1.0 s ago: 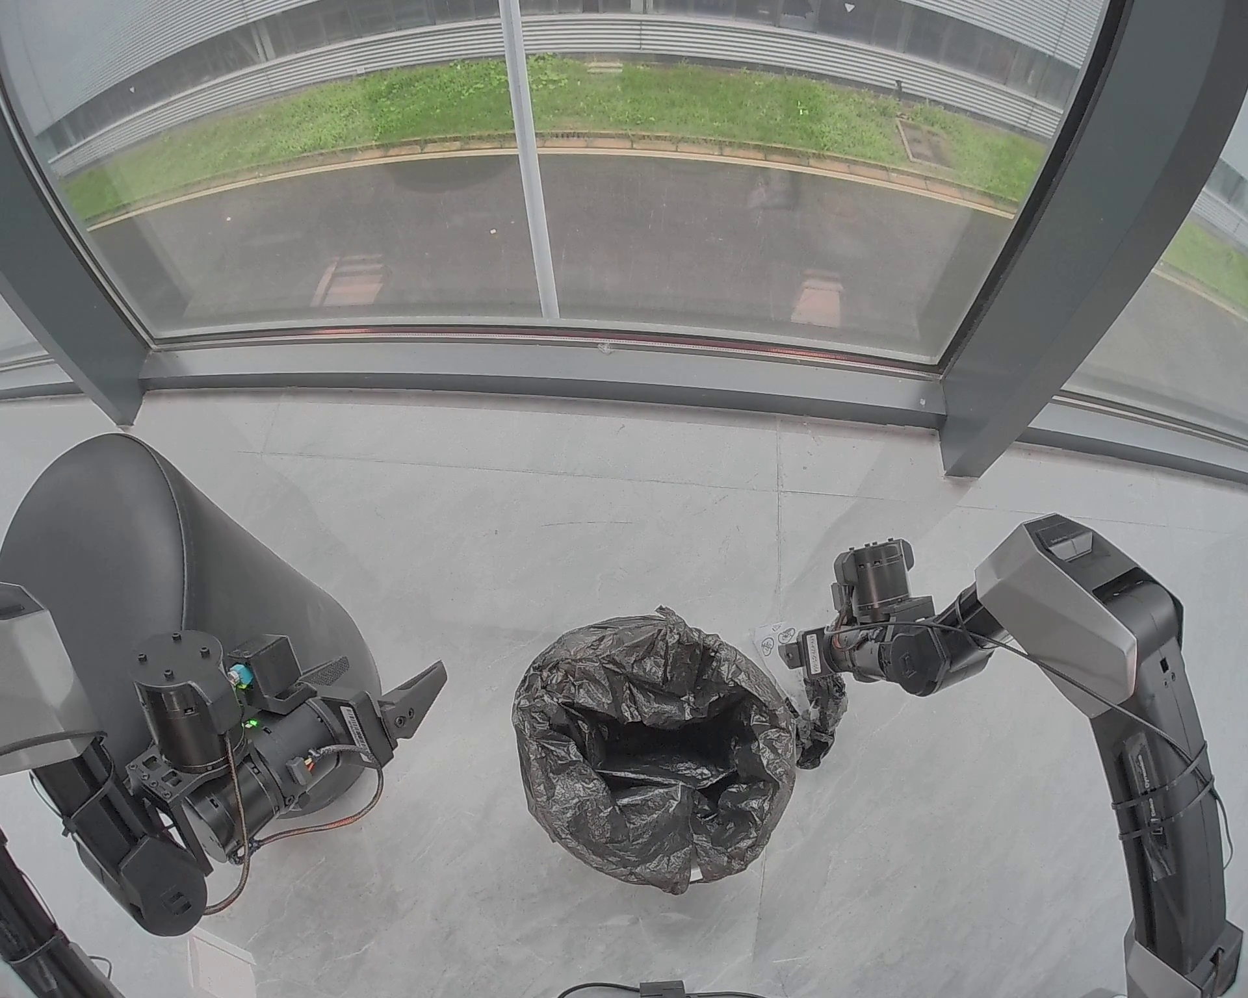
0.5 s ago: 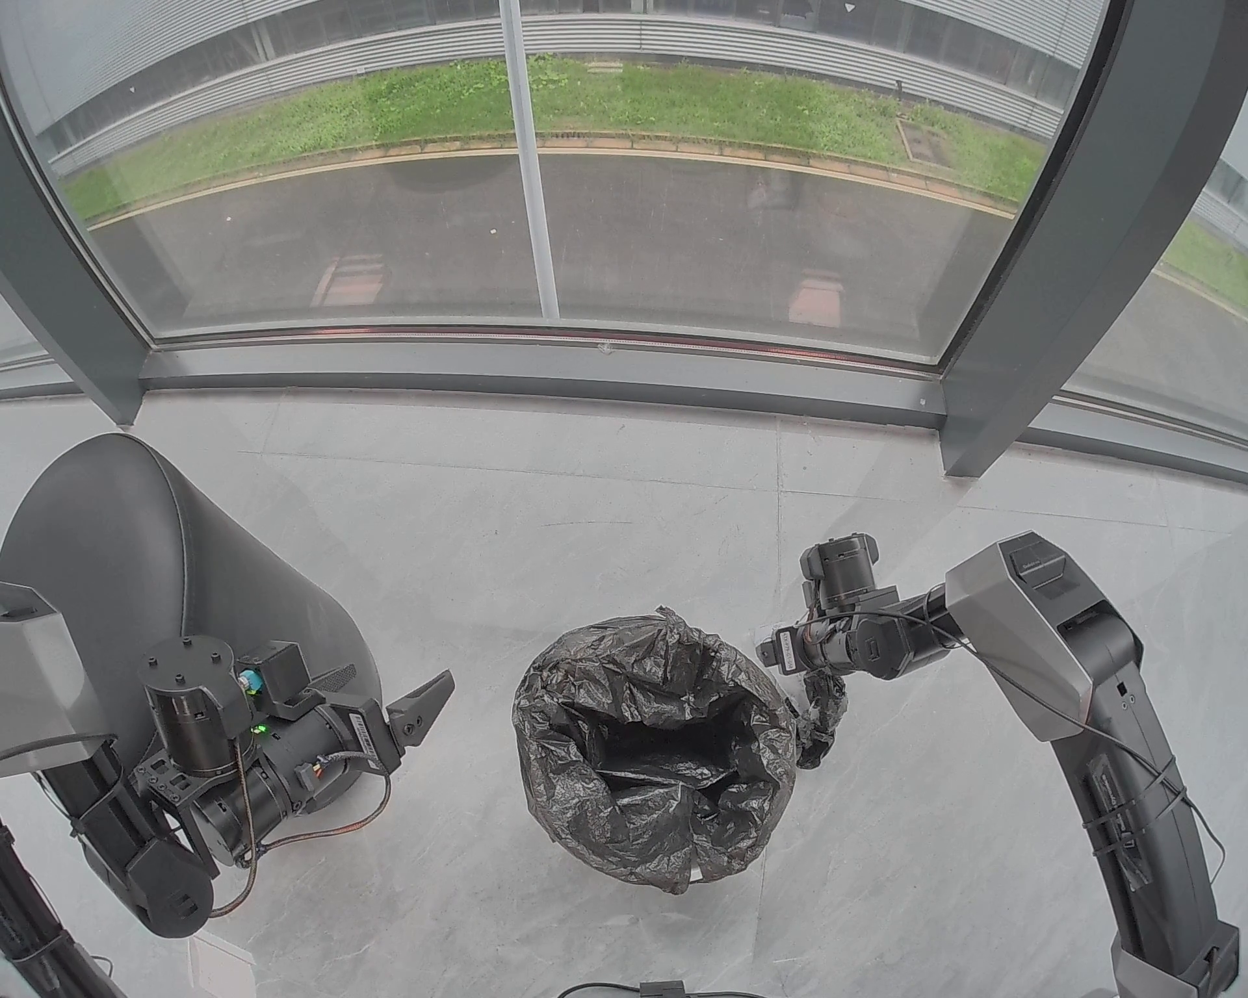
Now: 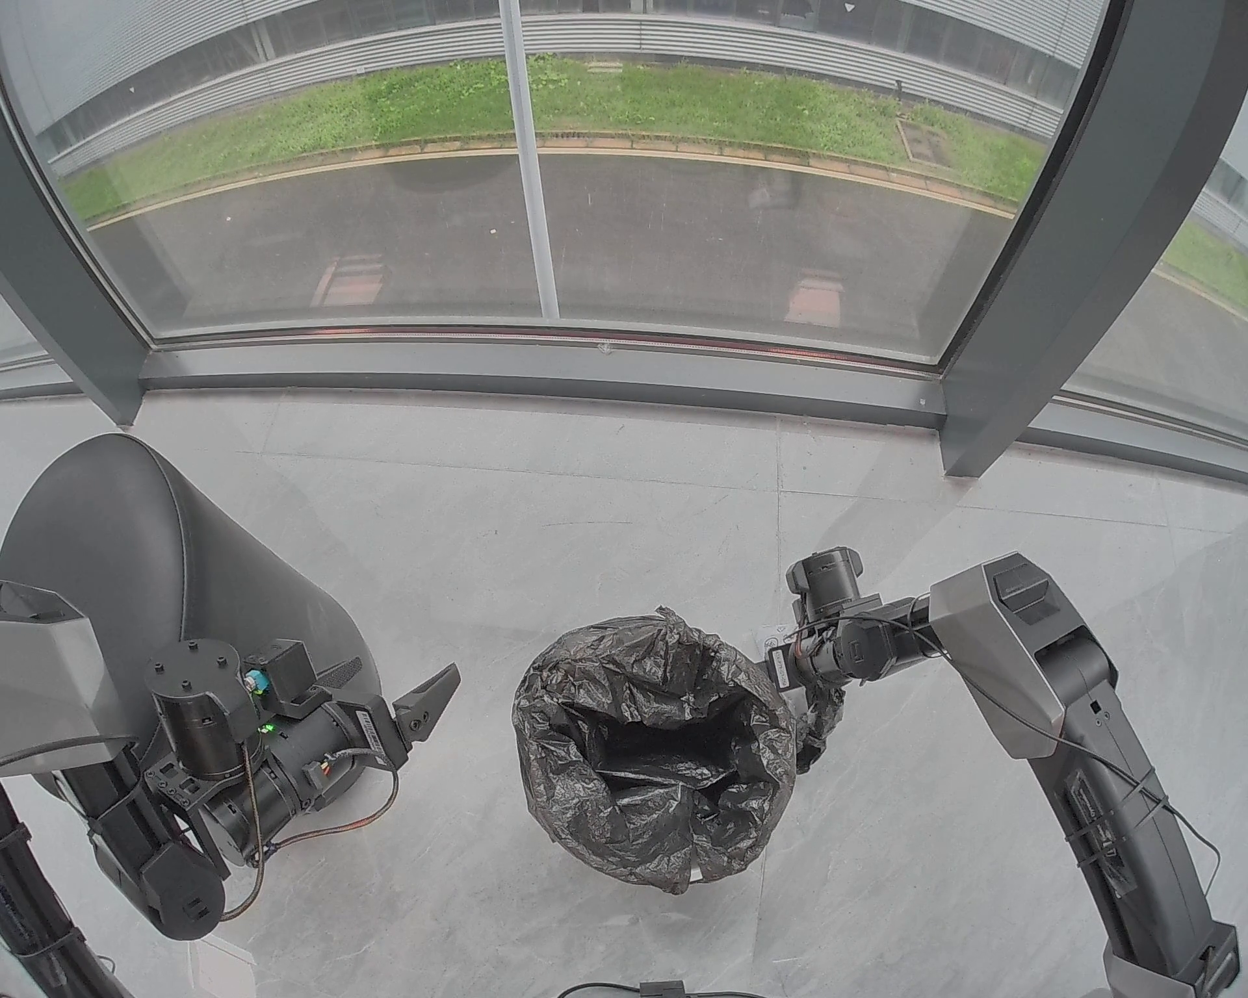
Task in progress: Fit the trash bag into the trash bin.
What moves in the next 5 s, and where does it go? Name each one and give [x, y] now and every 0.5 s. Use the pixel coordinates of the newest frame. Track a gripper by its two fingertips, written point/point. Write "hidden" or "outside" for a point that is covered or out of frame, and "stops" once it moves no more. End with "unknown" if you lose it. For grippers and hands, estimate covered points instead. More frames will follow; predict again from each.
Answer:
crumpled black plastic bag: [815, 717] [806, 711] [798, 694] [791, 665] [776, 627] [761, 589] [659, 748] [651, 801] stops
white printed wrapper: [788, 659] [787, 661] [785, 656] [783, 615] [779, 545] [776, 476] [653, 635] [632, 696] [642, 696] [644, 698] [655, 719]
robot's left gripper: [367, 674]/[458, 683] [373, 681]/[463, 691] [373, 682]/[463, 691] [369, 679]/[459, 688] [348, 648]/[440, 657] [332, 628]/[425, 636] [330, 626]/[422, 635] [332, 630]/[424, 638] stops
robot's right gripper: [757, 675]/[827, 656] [755, 694]/[822, 674] [784, 684]/[791, 682] [797, 625]/[803, 623] [845, 498]/[853, 497] [767, 512]/[777, 509] [660, 663]/[669, 658] [646, 723]/[655, 718] [646, 727]/[675, 712] [592, 730]/[689, 686] [572, 788]/[668, 739]

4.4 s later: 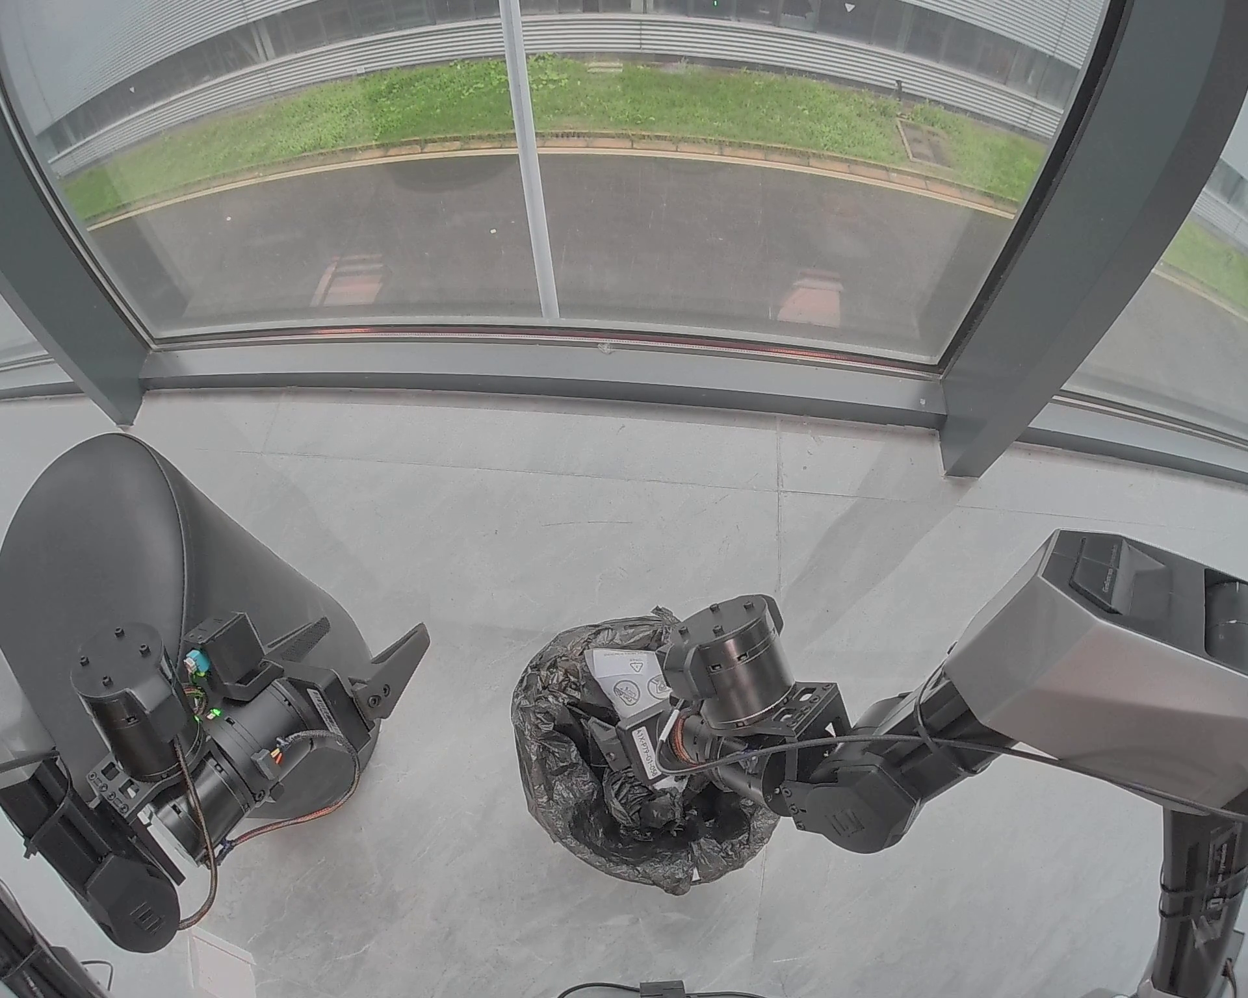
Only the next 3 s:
white printed wrapper: [642, 694] [653, 715] [664, 736] [673, 754] stops
robot's right gripper: [598, 723]/[694, 677] [572, 789]/[668, 741] [555, 779]/[654, 727] [562, 776]/[656, 729] [591, 767]/[677, 730] [594, 746]/[678, 714] [592, 724]/[678, 693]

